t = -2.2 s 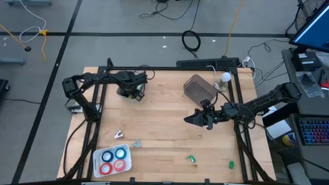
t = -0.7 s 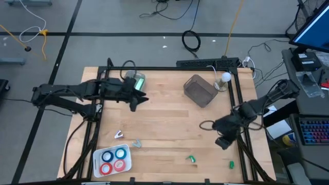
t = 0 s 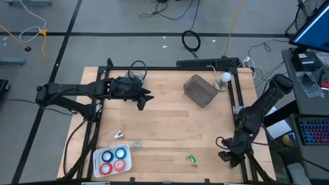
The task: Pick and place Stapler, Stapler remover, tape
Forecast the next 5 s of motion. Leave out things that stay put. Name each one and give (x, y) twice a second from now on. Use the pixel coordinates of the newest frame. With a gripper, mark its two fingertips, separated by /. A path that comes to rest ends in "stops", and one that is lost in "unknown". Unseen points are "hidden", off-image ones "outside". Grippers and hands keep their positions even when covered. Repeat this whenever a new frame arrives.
robot's right gripper: (233, 167)/(235, 167) (231, 166)/(233, 166) (231, 166)/(237, 165) (231, 166)/(238, 165) (232, 166)/(239, 165) (224, 164)/(230, 164) (224, 165)/(230, 165) (229, 166)/(236, 165) (230, 167)/(237, 166) (223, 165)/(229, 165) (226, 167)/(232, 167)

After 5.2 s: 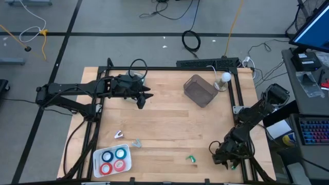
small green stapler: (232, 165) (232, 165) hidden hidden hidden (217, 154) (215, 154) (214, 153) (215, 154) (211, 150) (204, 145)
robot's right gripper: (228, 169)/(234, 168) (229, 169)/(236, 168) (224, 168)/(230, 167) (214, 164)/(220, 163) (210, 157)/(216, 156) (221, 154)/(227, 155) (216, 154)/(222, 155) (216, 154)/(221, 154) (216, 154)/(220, 154) (216, 154)/(220, 154) (212, 150)/(214, 150)

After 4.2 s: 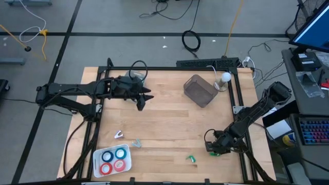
small green stapler: (215, 154) (208, 148) (202, 142) (190, 129) (184, 120) (183, 116) (183, 115) (183, 112) hidden hidden hidden
robot's left gripper: (151, 91)/(153, 96) (151, 92)/(154, 97) (155, 97)/(157, 102) (170, 114)/(171, 118) (179, 116)/(178, 119) (181, 113)/(180, 116) (181, 110)/(181, 113) stops
robot's right gripper: (216, 154)/(220, 154) (214, 152)/(217, 152) (207, 145)/(208, 145) (189, 127)/(190, 127) (185, 118)/(185, 118) (183, 114)/(183, 114) (182, 114)/(183, 114) (181, 109)/(182, 109) (179, 106)/(179, 106) (180, 99)/(180, 99) (180, 99)/(180, 99)

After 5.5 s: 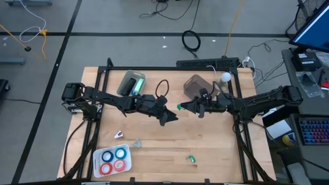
small green stapler: (180, 107) (180, 111) (180, 111) (180, 111) (180, 111) (179, 110) (179, 110) (178, 106) (165, 97) (151, 92) (149, 93)
robot's left gripper: (176, 115)/(178, 119) (176, 120)/(177, 123) (176, 111)/(179, 113) (176, 112)/(179, 113) (177, 113)/(179, 114) (177, 110)/(179, 112) (175, 110)/(177, 111) (154, 102)/(158, 104) (139, 91)/(144, 93) (132, 90)/(137, 93) (140, 96)/(143, 100)
robot's right gripper: (181, 105)/(181, 104) (181, 110)/(181, 109) (181, 110)/(181, 109) (181, 110)/(181, 109) (181, 109)/(181, 108) (180, 109)/(180, 108) (178, 109)/(178, 108) (178, 106)/(178, 105) (167, 96)/(167, 95) (149, 88)/(150, 87) (148, 90)/(148, 89)

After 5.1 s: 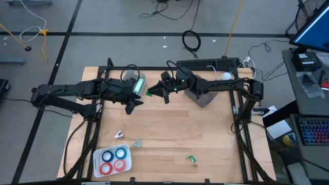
small green stapler: (149, 94) (149, 98) (149, 99) (149, 100) (149, 100) (149, 101) (148, 102) (138, 94) (135, 92) stops
robot's left gripper: (141, 97)/(143, 102) (146, 93)/(148, 99) (148, 95)/(149, 102) (148, 94)/(149, 101) (150, 96)/(151, 102) (149, 98)/(150, 102) (148, 99)/(149, 103) (139, 92)/(141, 95) (131, 87)/(134, 90) (132, 93)/(135, 96) (133, 93)/(135, 96)
robot's right gripper: (148, 91)/(148, 90) (148, 97)/(148, 96) (148, 98)/(148, 97) (148, 98)/(148, 97) (148, 98)/(148, 97) (148, 99)/(148, 97) (148, 99)/(148, 97) (148, 99)/(148, 96) (148, 99)/(148, 96) (151, 100)/(150, 97) (152, 97)/(151, 94)

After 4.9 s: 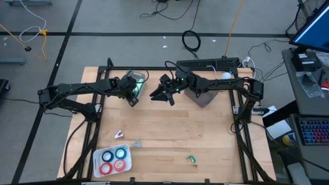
robot's left gripper: (132, 93)/(134, 96) (139, 93)/(141, 95) (140, 93)/(141, 95) (142, 99)/(142, 102) (140, 106)/(140, 110) stops
robot's right gripper: (151, 99)/(150, 96) (169, 97)/(168, 93) (195, 126)/(193, 121) (202, 147)/(200, 143) (199, 150)/(199, 147) (196, 160)/(199, 158) (190, 161)/(193, 159) (191, 158)/(195, 156) (192, 157)/(195, 156) (191, 160)/(194, 158) (191, 158)/(193, 157)

